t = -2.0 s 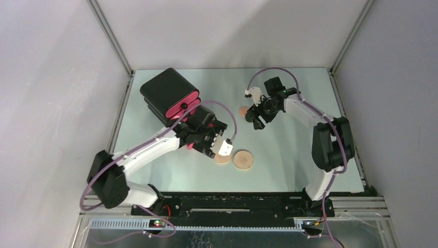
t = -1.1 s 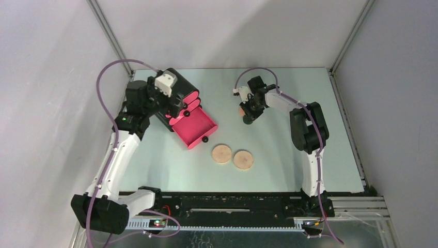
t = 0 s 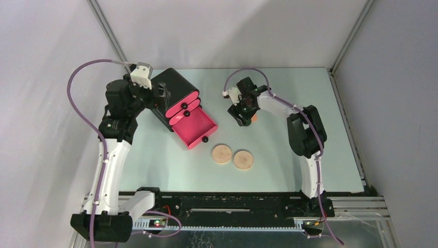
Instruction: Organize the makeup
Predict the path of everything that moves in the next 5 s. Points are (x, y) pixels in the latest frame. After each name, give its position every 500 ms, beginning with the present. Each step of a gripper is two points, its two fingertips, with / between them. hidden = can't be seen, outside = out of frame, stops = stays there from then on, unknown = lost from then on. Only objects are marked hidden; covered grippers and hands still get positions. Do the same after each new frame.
small dark green puff: (246, 121) (246, 121) (246, 121) (247, 119) (247, 117) (235, 114) (216, 115) (204, 127) stops
robot's left gripper: (148, 88)/(169, 93) (149, 88)/(170, 94) (149, 88)/(170, 93) (149, 88)/(170, 93) (149, 88)/(170, 93) (149, 88)/(170, 94) (140, 88)/(163, 91) stops
robot's right gripper: (240, 125)/(248, 116) (243, 124)/(246, 121) (241, 126)/(246, 120) (242, 124)/(250, 114) (246, 121)/(248, 119) (242, 120)/(243, 118) (209, 115)/(211, 112) (203, 133)/(206, 123) (207, 129)/(213, 116) (244, 120)/(254, 109) (248, 127)/(258, 117)

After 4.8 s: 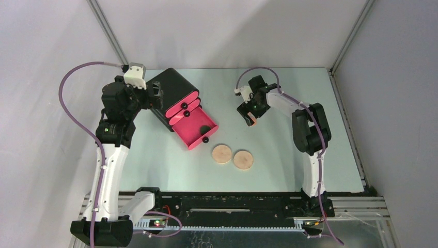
small orange puff: (251, 121) (252, 121) hidden hidden hidden (203, 129) stops
small orange puff: hidden hidden hidden hidden hidden (246, 110) (246, 110) (246, 110) (247, 112) (244, 111) (217, 116)
robot's right gripper: (249, 125)/(259, 114) (249, 125)/(255, 119) (245, 124)/(246, 122) (205, 115)/(207, 112) (203, 130)/(206, 123) (205, 131)/(212, 118) (230, 113)/(240, 100) (239, 117)/(250, 107) (242, 114)/(248, 108) (244, 113)/(245, 113) (216, 117)/(217, 116)

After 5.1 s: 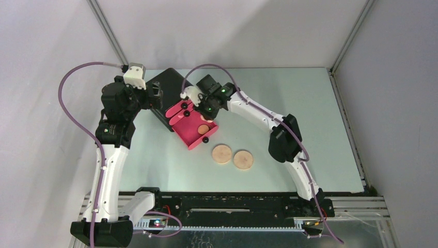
small orange puff: (207, 118) (204, 127) (204, 128) (204, 128) (204, 128) hidden (204, 128) stops
large beige round puff: (222, 153) (222, 153) (222, 153) (222, 153) (222, 153) (222, 153) (217, 142) (203, 127) (194, 126) (189, 128) (189, 128)
robot's right gripper: (207, 118)/(208, 117) (202, 130)/(205, 123) (202, 132)/(208, 119) (217, 145)/(223, 129) (220, 154)/(224, 140) (222, 150)/(223, 149) (219, 136)/(219, 136) (206, 118)/(206, 118) (196, 122)/(196, 122) (192, 122)/(192, 122) (192, 122)/(192, 122)

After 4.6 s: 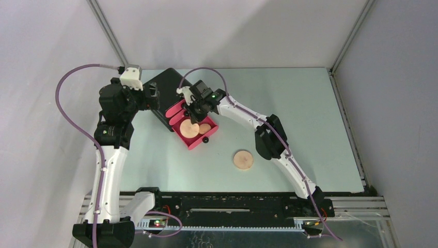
large beige round puff: (243, 160) (243, 160) (243, 160) (243, 160) (243, 160) (243, 160) (243, 159) (241, 157) (224, 141) (198, 123) (190, 125)
robot's right gripper: (192, 123)/(192, 123) (191, 121)/(191, 121) (190, 121)/(190, 121) (189, 122)/(193, 118) (203, 123)/(210, 114) (240, 155)/(245, 144) (245, 161)/(248, 151) (246, 157)/(246, 155) (228, 134)/(228, 134) (201, 120)/(201, 120) (194, 121)/(194, 121)

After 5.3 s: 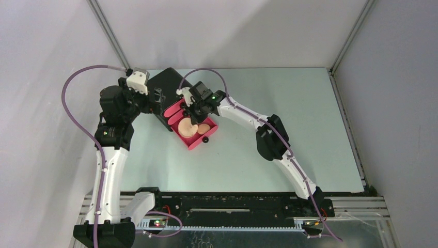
pink drawer with black knob: (195, 128) (195, 128) (195, 128) (195, 128) (195, 128) (195, 128) (195, 128) (195, 128) (194, 127) (192, 126) (185, 119)
robot's left gripper: (142, 90)/(164, 97) (142, 90)/(164, 97) (142, 90)/(164, 97) (141, 90)/(164, 96) (150, 92)/(171, 99) (185, 105)/(198, 123) (212, 130)/(214, 150) (217, 141)/(211, 158) (215, 137)/(208, 150) (205, 135)/(201, 142) (197, 127)/(194, 134)
robot's right gripper: (193, 124)/(193, 124) (192, 122)/(192, 122) (189, 124)/(193, 121) (191, 124)/(199, 115) (213, 107)/(226, 93) (255, 125)/(267, 110) (263, 129)/(275, 116) stops

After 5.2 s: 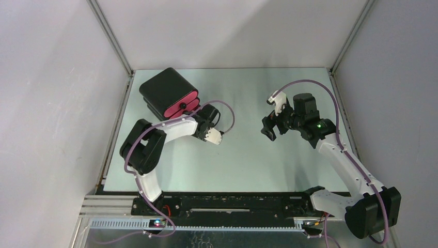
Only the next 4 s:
robot's left gripper: (193, 121)/(190, 129) (190, 115)/(185, 126) (190, 113)/(184, 124) (195, 112)/(195, 130) (158, 102)/(178, 111) (120, 106)/(144, 102) (128, 114)/(152, 114) (129, 116)/(154, 117) (129, 116)/(153, 117)
robot's right gripper: (262, 130)/(274, 117) (262, 131)/(274, 117) (262, 131)/(274, 117) (265, 127)/(278, 115) (276, 116)/(294, 107) (285, 112)/(305, 106) (294, 122)/(316, 116) stops

